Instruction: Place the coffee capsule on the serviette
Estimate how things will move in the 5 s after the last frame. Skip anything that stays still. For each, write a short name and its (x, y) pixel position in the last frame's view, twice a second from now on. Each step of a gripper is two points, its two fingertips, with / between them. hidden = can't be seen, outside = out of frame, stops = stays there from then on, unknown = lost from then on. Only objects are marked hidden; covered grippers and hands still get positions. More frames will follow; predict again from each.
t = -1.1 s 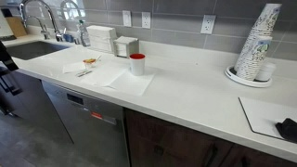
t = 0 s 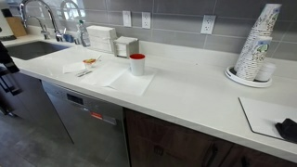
gripper: (18, 72)/(13, 65) (30, 48)/(23, 42) (55, 43)/(46, 39) (68, 53)/(61, 50) (72, 54)/(64, 51) (79, 52)/(73, 48) (83, 58)/(78, 54) (87, 62)/(82, 58) (90, 64)/(85, 61) (91, 65)/(86, 61) (92, 66)/(87, 63)

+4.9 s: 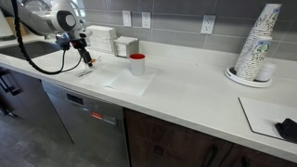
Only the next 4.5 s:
small white coffee capsule: (91, 66) (91, 66) (91, 66) (90, 64) (90, 61) (96, 61) (110, 63) (118, 67) (122, 77) (123, 80)
gripper: (91, 66)/(87, 63) (92, 67)/(88, 65) (91, 67)/(89, 65) (90, 65)/(88, 63) (90, 61)/(88, 59) (95, 62)/(94, 60) (109, 64)/(109, 61) (117, 68)/(118, 65) (122, 77)/(123, 74) (120, 79)/(122, 73)

